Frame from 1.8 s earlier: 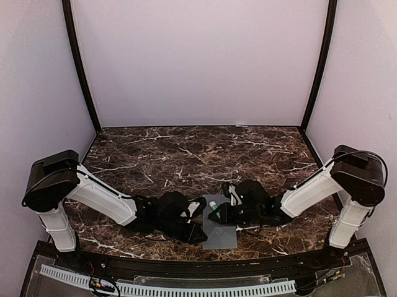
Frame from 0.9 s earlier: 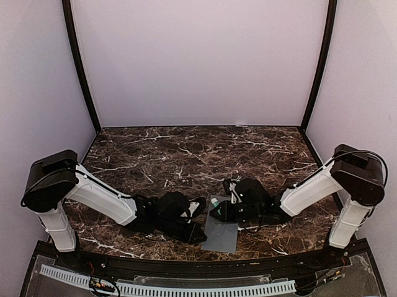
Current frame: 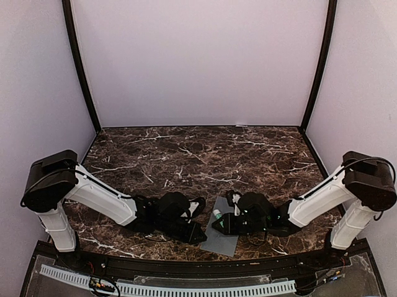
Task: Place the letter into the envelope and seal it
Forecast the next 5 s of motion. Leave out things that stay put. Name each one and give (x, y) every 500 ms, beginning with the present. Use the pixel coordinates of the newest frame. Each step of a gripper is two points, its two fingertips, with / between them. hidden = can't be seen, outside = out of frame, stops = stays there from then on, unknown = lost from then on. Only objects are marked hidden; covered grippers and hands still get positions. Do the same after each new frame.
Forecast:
green and white glue stick: (221, 219) (220, 223) (221, 221) (224, 214) (224, 208) (227, 199) (243, 172) (239, 163) (228, 163) (221, 167) (219, 170)
robot's left gripper: (205, 238)/(205, 238) (205, 238)/(205, 238) (204, 237)/(205, 237) (205, 237)/(205, 237) (205, 237)/(205, 237) (204, 235)/(207, 235) (191, 190)/(205, 192) (206, 165)/(214, 166) (212, 161)/(219, 163) (211, 157)/(219, 158) (214, 157)/(219, 157)
robot's right gripper: (213, 226)/(217, 226) (211, 232)/(215, 232) (215, 226)/(219, 226) (218, 218)/(222, 219) (217, 211)/(221, 212) (219, 209)/(223, 210) (231, 177)/(234, 177) (227, 170)/(228, 169) (214, 170)/(215, 168) (206, 176)/(207, 173) (204, 177)/(205, 175)

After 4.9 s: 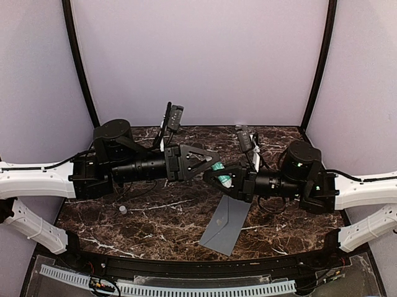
green and white glue stick: (219, 170) (217, 169) (213, 165) (207, 158) (204, 160) (203, 163) (202, 166) (203, 165) (203, 159) stops
robot's left gripper: (213, 157)/(219, 157) (217, 159)/(220, 159) (217, 159)/(220, 159) (210, 154)/(213, 153) (203, 150)/(204, 149) (203, 155)/(204, 154) (203, 158)/(204, 157) (203, 159)/(205, 157) (207, 161)/(207, 159) stops
robot's right gripper: (204, 177)/(205, 175) (202, 176)/(203, 174) (202, 176)/(203, 174) (205, 184)/(209, 177) (214, 188)/(216, 183) (204, 190)/(204, 187) (204, 184)/(204, 182) (205, 181)/(204, 180) (205, 174)/(205, 173) stops

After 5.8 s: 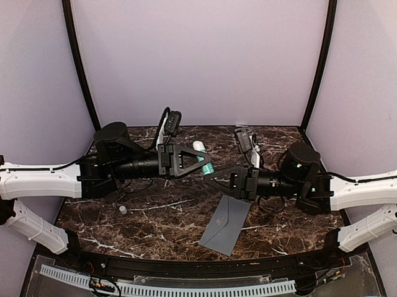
green and white glue stick: (205, 161) (202, 162) (195, 162) (190, 163) (187, 165) (188, 169) (188, 169) (187, 168) (181, 167) (181, 169) (181, 161)
robot's left gripper: (210, 160)/(210, 159) (209, 162)/(210, 160) (198, 162)/(201, 162) (190, 162)/(194, 162) (192, 164)/(194, 164) (195, 166)/(193, 167) (194, 166)/(192, 167) (192, 168)/(193, 169) (184, 165)/(188, 165) (183, 169)/(187, 168) (186, 160)/(188, 158)
robot's right gripper: (205, 178)/(205, 176) (206, 182)/(206, 181) (199, 181)/(201, 180) (189, 185)/(192, 184) (200, 187)/(205, 182) (195, 189)/(192, 186) (192, 188)/(190, 187) (190, 185)/(191, 184) (179, 179)/(184, 178) (180, 182)/(185, 180) (194, 185)/(203, 181)

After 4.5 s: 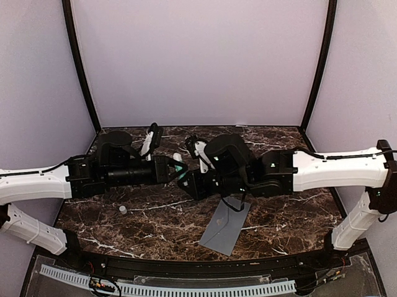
green and white glue stick: (181, 169) (180, 161) (180, 168) (183, 168) (184, 168) (185, 167) (184, 168) (180, 166) (174, 158) (176, 159) (177, 160)
robot's left gripper: (183, 169)/(187, 168) (186, 159)/(187, 158) (187, 164)/(184, 164) (190, 165)/(187, 166) (191, 167)/(190, 168) (190, 165)/(193, 164) (185, 168)/(190, 166) (184, 168)/(188, 166) (177, 153)/(178, 152) (184, 155)/(182, 155) (185, 157)/(183, 157)
robot's right gripper: (180, 182)/(185, 181) (196, 185)/(203, 181) (188, 184)/(189, 181) (183, 188)/(183, 186) (184, 188)/(185, 186) (186, 180)/(190, 179) (183, 181)/(189, 179) (186, 181)/(204, 174) (199, 174)/(208, 172) (183, 179)/(186, 176) (180, 179)/(181, 177)

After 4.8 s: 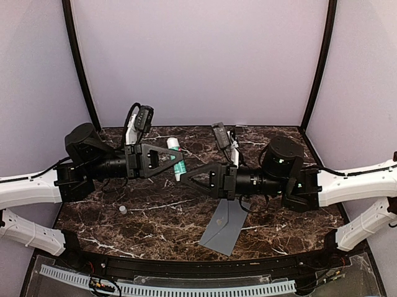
green and white glue stick: (177, 159) (179, 161) (180, 165) (176, 164) (172, 164) (170, 164) (169, 164) (167, 163) (168, 163) (171, 160) (172, 165)
robot's left gripper: (184, 156)/(182, 156) (186, 159)/(184, 159) (185, 162)/(186, 162) (178, 165)/(182, 164) (179, 169)/(182, 167) (176, 158)/(176, 158) (175, 158)/(172, 160) (174, 158)/(171, 160) (176, 160)/(175, 161) (176, 155)/(179, 155) (174, 165)/(178, 163)
robot's right gripper: (181, 178)/(182, 176) (179, 180)/(179, 179) (181, 178)/(185, 177) (176, 178)/(182, 176) (178, 183)/(186, 179) (189, 184)/(196, 181) (175, 186)/(175, 183) (169, 187)/(169, 185) (173, 184)/(174, 183) (173, 173)/(178, 172) (174, 181)/(179, 178)

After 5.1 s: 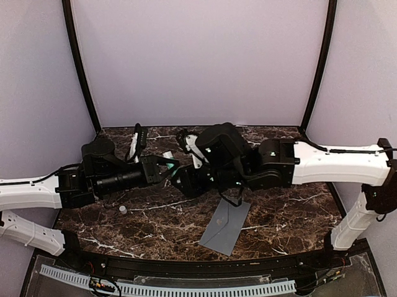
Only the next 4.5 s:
green and white glue stick: (172, 167) (169, 167) (166, 167) (165, 166) (169, 165) (174, 169) (173, 165) (171, 157) (172, 159) (178, 160)
robot's left gripper: (175, 165)/(178, 163) (165, 152)/(165, 152) (173, 161)/(170, 163) (173, 161)/(169, 163) (176, 162)/(176, 163) (179, 169)/(182, 168) (174, 162)/(176, 160) (176, 154)/(176, 153) (178, 157)/(177, 156) (179, 158)/(179, 158)
robot's right gripper: (172, 180)/(184, 176) (181, 178)/(191, 173) (166, 184)/(169, 178) (164, 186)/(165, 184) (168, 183)/(172, 181) (175, 185)/(181, 183) (189, 170)/(206, 167) (173, 174)/(184, 172) (168, 171)/(173, 170) (168, 171)/(171, 170)

